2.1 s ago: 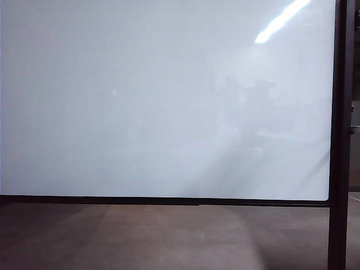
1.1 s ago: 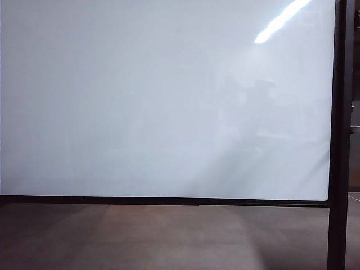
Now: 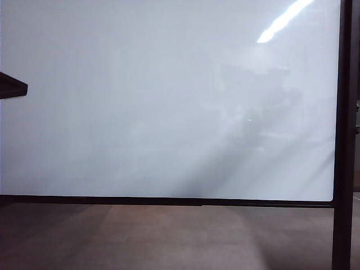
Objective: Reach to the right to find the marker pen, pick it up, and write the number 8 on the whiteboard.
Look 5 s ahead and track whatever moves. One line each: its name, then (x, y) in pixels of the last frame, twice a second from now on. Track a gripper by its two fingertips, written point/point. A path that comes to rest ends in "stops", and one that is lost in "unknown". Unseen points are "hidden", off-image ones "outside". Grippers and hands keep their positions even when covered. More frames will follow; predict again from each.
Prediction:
left gripper: (27, 86)/(26, 94) (27, 86)/(26, 94) (27, 87)/(26, 96) (27, 88)/(26, 96) (27, 88)/(26, 96) (27, 88)/(26, 96) (26, 93)/(25, 102) (25, 113)/(24, 122) (22, 70)/(21, 79) outside outside

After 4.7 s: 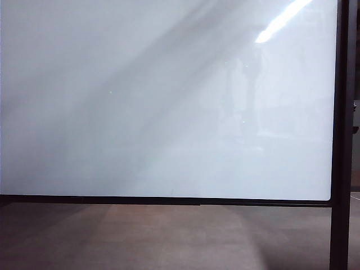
marker pen: hidden hidden hidden hidden hidden hidden hidden (238, 12) (238, 22) (244, 25) (269, 20)
right gripper: outside outside outside outside outside outside (231, 2)/(238, 4) (232, 16)/(239, 18) (232, 30)/(240, 31) (238, 32)/(246, 33) (263, 27)/(271, 28)

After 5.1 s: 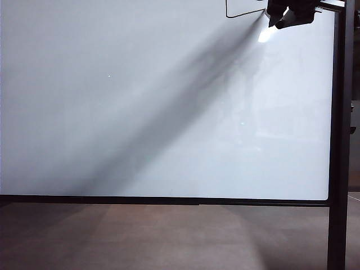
marker pen: (275, 19) (276, 5) hidden hidden hidden hidden hidden hidden hidden (273, 18) hidden
right gripper: (269, 26)/(277, 27) (269, 12)/(278, 12) outside outside outside outside outside outside outside (269, 25)/(278, 26) outside

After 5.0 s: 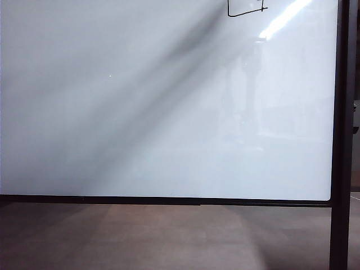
right gripper: outside outside (235, 2)/(244, 3) (244, 3)/(253, 4) (261, 2)/(270, 2) outside outside outside outside outside outside

